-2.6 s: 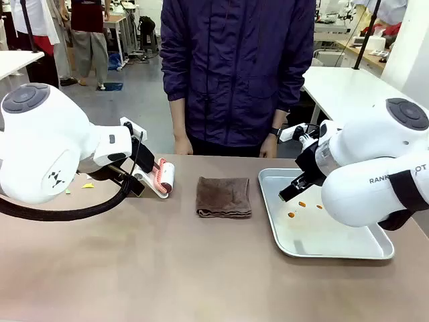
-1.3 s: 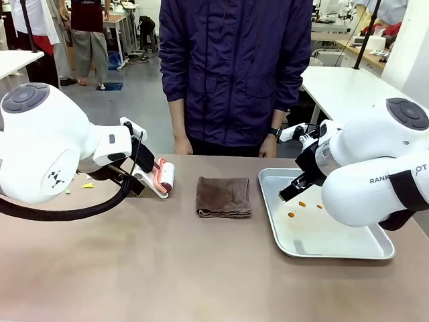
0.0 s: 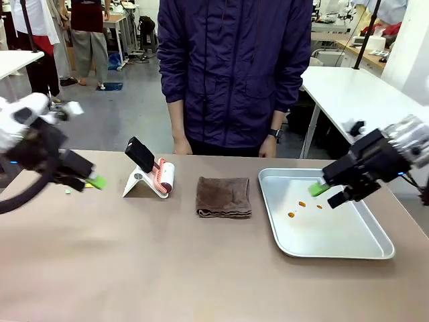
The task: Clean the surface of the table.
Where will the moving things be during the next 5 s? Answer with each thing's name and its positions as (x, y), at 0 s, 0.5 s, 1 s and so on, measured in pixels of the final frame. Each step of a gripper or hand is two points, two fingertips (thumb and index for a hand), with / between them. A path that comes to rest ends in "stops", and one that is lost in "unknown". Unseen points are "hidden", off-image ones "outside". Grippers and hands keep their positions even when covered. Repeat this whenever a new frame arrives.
robot's left gripper: (104, 187)/(86, 190) (1, 162)/(3, 183) outside outside outside outside (48, 130)/(41, 141) (106, 141)/(92, 147) (182, 134)/(154, 145) (186, 132)/(157, 143) (185, 135)/(156, 144)
robot's right gripper: (329, 205)/(310, 192) (375, 195)/(373, 164) outside outside outside outside (344, 152)/(327, 135) (279, 181)/(255, 169) (262, 196)/(235, 180) stops

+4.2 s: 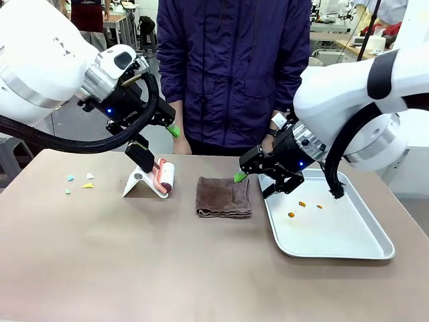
robot's left gripper: (179, 135)/(151, 146) (186, 132)/(158, 143) (175, 131)/(146, 140) (142, 126)/(115, 140) (147, 144)/(121, 159) (146, 148)/(120, 162) (148, 146)/(123, 160) (149, 146)/(126, 159) (149, 149)/(136, 157) (149, 150)/(140, 156) (147, 150)/(142, 153)
robot's right gripper: (262, 196)/(236, 180) (262, 196)/(236, 180) (256, 194)/(230, 183) (246, 190)/(221, 179) (247, 196)/(220, 187) (251, 195)/(223, 188) (250, 197)/(223, 190) (252, 198)/(225, 192) (238, 200)/(232, 199) (234, 198)/(233, 198) (234, 198)/(231, 197)

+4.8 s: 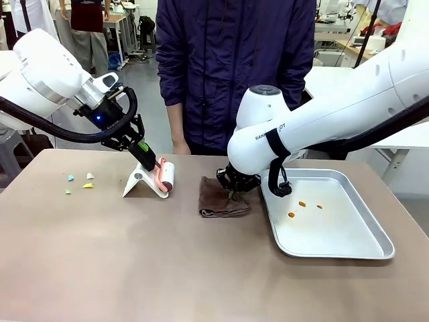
pink lint roller with black handle: (153, 166) (155, 156) (157, 146) (126, 145) (73, 160) (26, 173) (13, 180) (16, 182) stops
brown cloth: (224, 197) (223, 191) (222, 185) (234, 179) (301, 188) (382, 179) (408, 182) stops
hand on the left: (189, 162)/(183, 170) (190, 163)/(184, 171) (190, 163)/(184, 171) (191, 163)/(185, 171) (191, 163)/(185, 171) (190, 163)/(184, 171) (190, 163)/(184, 171) (191, 161)/(185, 169) (182, 152)/(173, 160) (134, 138)/(112, 146) (123, 139)/(97, 146)
robot's left gripper: (148, 151)/(142, 154) (149, 144)/(144, 148) (151, 131)/(146, 135) (114, 128)/(111, 135) (39, 152)/(42, 159) outside outside outside stops
robot's right gripper: (234, 198)/(231, 197) (234, 197)/(231, 196) (227, 179)/(225, 178) (228, 163)/(227, 160) (305, 165)/(305, 162) (394, 163)/(396, 160) (422, 173)/(424, 170) stops

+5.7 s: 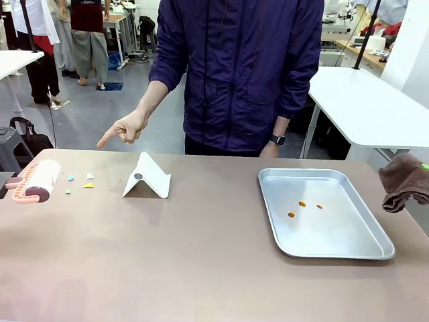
pink lint roller with black handle: (17, 182) (31, 178) (27, 183) (24, 185) (36, 183) (57, 178) (74, 174) (64, 164) (29, 166) (5, 181) (2, 188)
blue paper scrap: (70, 178) (70, 178) (70, 178) (70, 178) hidden hidden (102, 164) (98, 152) (64, 146) (26, 162) (6, 175)
green paper scrap: (68, 192) (68, 192) (68, 192) (68, 192) hidden hidden (97, 175) hidden (59, 167) hidden hidden
hand on the left: (123, 140)/(97, 147) (123, 141)/(98, 148) (123, 141)/(97, 149) (123, 142)/(98, 149) (140, 147)/(123, 155) (168, 155)/(163, 163) (170, 159)/(165, 167) outside (171, 161)/(166, 169) (183, 161)/(178, 169) (194, 161)/(189, 169)
hand on the right: (260, 164)/(265, 172) (259, 164)/(264, 172) (258, 164)/(263, 172) (256, 163)/(261, 171) (250, 163)/(255, 171) (241, 162)/(247, 170) (249, 165)/(254, 173) (252, 165)/(257, 173) (249, 163)/(254, 171) (254, 162)/(259, 170) (263, 162)/(268, 170)
robot's left gripper: outside (7, 169)/(8, 175) (3, 178)/(3, 184) outside (7, 179)/(6, 185) (40, 172)/(38, 177) (62, 167)/(60, 173) (59, 162)/(58, 168) outside outside outside

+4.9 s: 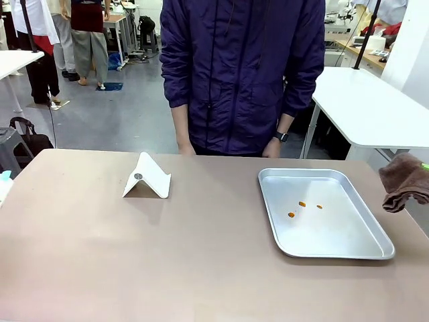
brown cloth: (406, 181) (406, 181) (406, 181) (406, 181) (372, 185) (348, 199) (336, 210) (320, 211) (303, 213) (297, 214) (312, 210)
robot's right gripper: (419, 171)/(421, 168) (419, 171)/(421, 168) (419, 171)/(421, 168) (418, 171)/(420, 168) (374, 172)/(374, 169) (349, 193)/(348, 191) (332, 207)/(330, 205) (312, 210)/(311, 208) (290, 214)/(289, 212) (284, 216)/(282, 215) (300, 210)/(299, 209)

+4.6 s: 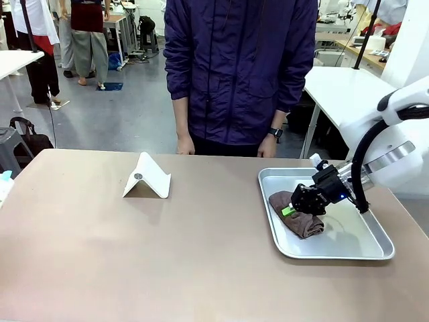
pink lint roller with black handle: (2, 188) (2, 188) (2, 188) (2, 188) (2, 188) (2, 188) (2, 188) (2, 188) (10, 182) (23, 172) (36, 163)
brown cloth: (296, 215) (316, 209) (328, 206) (339, 184) (375, 165) (398, 176) (400, 189) (400, 191) (384, 185) (356, 174) (329, 163)
blue paper scrap: (5, 175) (5, 175) (5, 175) (5, 175) (5, 175) (5, 175) (5, 175) (5, 175) (21, 169) (48, 158) (75, 148)
robot's right gripper: (285, 216)/(283, 214) (306, 209)/(305, 207) (325, 204)/(324, 202) (332, 177)/(332, 175) (382, 145)/(385, 142) (422, 166)/(425, 162) (418, 175)/(420, 172) (417, 176)/(419, 173) (417, 176)/(419, 173) (416, 176)/(418, 173) (357, 151)/(358, 148)

